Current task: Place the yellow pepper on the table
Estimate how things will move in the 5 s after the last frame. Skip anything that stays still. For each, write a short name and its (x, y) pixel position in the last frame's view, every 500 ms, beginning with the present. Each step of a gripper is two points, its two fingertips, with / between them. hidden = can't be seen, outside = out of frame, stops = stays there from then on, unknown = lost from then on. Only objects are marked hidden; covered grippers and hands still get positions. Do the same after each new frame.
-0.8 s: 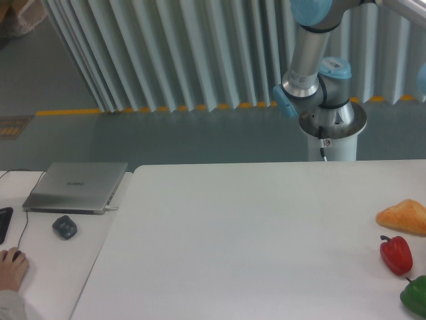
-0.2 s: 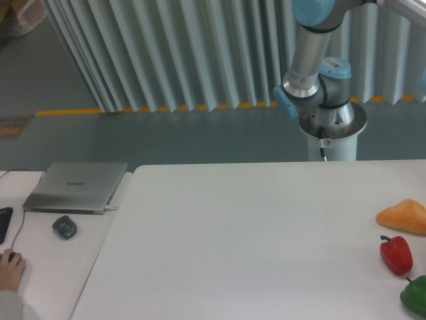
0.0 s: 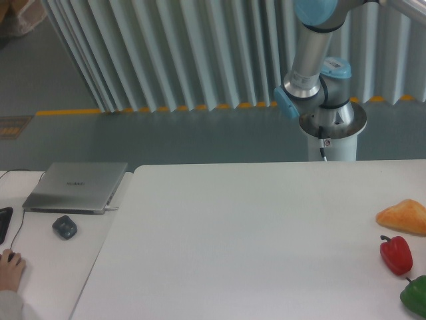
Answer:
yellow bell pepper: hidden hidden hidden hidden hidden hidden hidden hidden hidden (359, 235) (359, 247)
gripper: outside outside outside outside outside outside outside outside outside (374, 234)/(363, 229) (368, 264)/(357, 257)

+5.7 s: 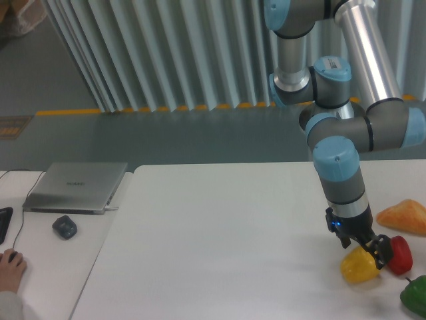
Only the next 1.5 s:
gripper: (383, 266)/(350, 247) (421, 224)/(386, 200) outside outside

